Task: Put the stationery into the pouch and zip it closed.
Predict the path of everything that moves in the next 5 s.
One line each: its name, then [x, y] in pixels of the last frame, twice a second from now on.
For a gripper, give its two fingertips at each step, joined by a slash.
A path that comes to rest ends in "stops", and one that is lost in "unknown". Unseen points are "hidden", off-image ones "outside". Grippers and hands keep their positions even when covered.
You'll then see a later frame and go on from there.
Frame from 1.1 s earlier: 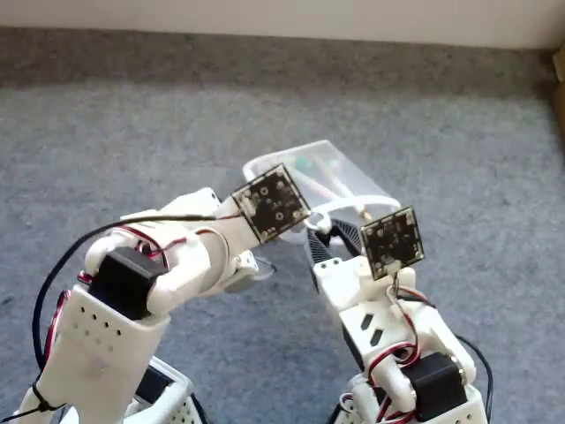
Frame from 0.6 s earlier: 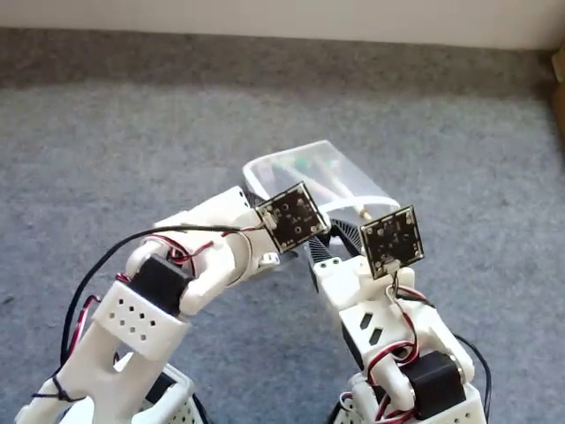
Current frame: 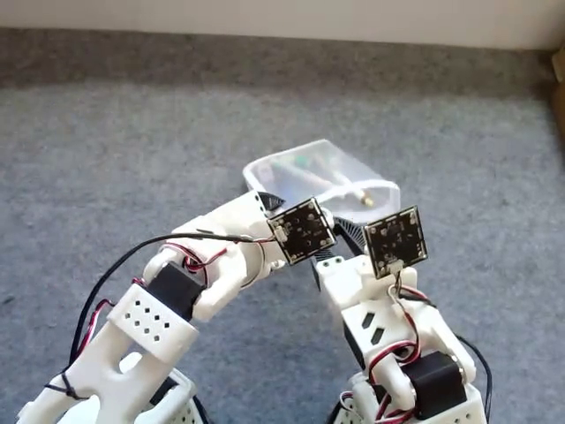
translucent white zipper pouch: [320, 187] [320, 182] [312, 181] [303, 187] [296, 182] [276, 168] [212, 148] [195, 160] [204, 182] [212, 194] [225, 220]
white pen with green cap: [325, 179] [320, 174] hidden hidden hidden hidden hidden [187, 161] [198, 170] [208, 178] [224, 197]
white and peach pen: [313, 181] [308, 177] hidden hidden hidden hidden hidden hidden [188, 192] [191, 193] [203, 211]
clear pen with blue cap: [296, 191] [294, 186] [287, 187] [276, 194] hidden hidden hidden hidden [194, 203] [198, 207] [213, 231]
left gripper: [295, 205]/[311, 223] [300, 204]/[308, 213] [291, 207]/[296, 212] [277, 210]/[282, 214] [259, 206]/[265, 209] [233, 194]/[240, 198] [187, 169]/[194, 173] [185, 175]/[191, 179] [207, 194]/[213, 198] [214, 204]/[241, 220] [218, 210]/[260, 236]
right gripper: [319, 220]/[330, 216] [335, 202]/[349, 197] [359, 183]/[375, 177] [392, 170]/[409, 165] [408, 171]/[433, 169] [406, 180]/[442, 179] [388, 187]/[428, 186] [375, 205]/[414, 203] [368, 210]/[394, 209] [366, 218]/[384, 217] [364, 239]/[381, 237]

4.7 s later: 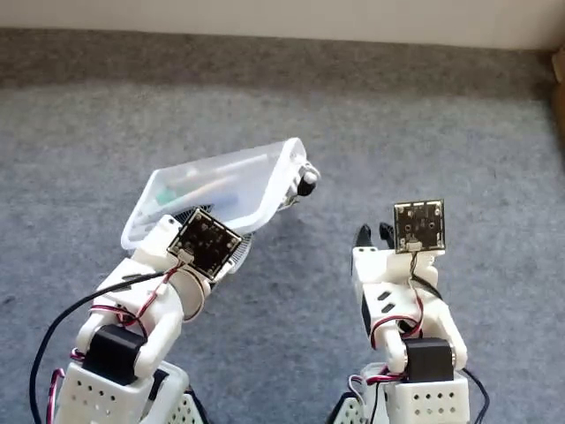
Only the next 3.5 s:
translucent white zipper pouch: [215, 196] [232, 237] stops
white pen with green cap: [210, 178] [233, 209] stops
white and peach pen: [192, 194] [210, 223] stops
clear pen with blue cap: [201, 209] [221, 245] stops
left gripper: [214, 206]/[254, 230] [221, 213]/[263, 240] [200, 216]/[205, 218] [177, 237]/[183, 239] [163, 255]/[169, 257] [163, 266]/[170, 268] [164, 272]/[170, 274] [164, 277]/[170, 279]
right gripper: [365, 223]/[382, 223] [364, 249]/[380, 247] [362, 262]/[369, 262] [365, 285]/[372, 284] [366, 300]/[372, 299] stops

